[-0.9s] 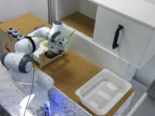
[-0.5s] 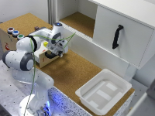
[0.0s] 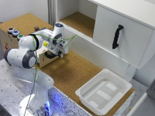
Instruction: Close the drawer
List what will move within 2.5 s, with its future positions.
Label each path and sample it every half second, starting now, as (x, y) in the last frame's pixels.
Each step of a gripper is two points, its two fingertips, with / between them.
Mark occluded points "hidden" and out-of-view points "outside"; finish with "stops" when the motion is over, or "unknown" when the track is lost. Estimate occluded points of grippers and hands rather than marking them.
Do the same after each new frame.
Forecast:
wooden drawer with black handle: (45, 51) (45, 51) (45, 51) (41, 49) (37, 47) (33, 43)
gripper: (63, 54)/(57, 50) (62, 53)/(58, 50) (61, 52)/(59, 51) (58, 51)/(56, 50) (54, 48)/(52, 47) (49, 45)/(48, 44)

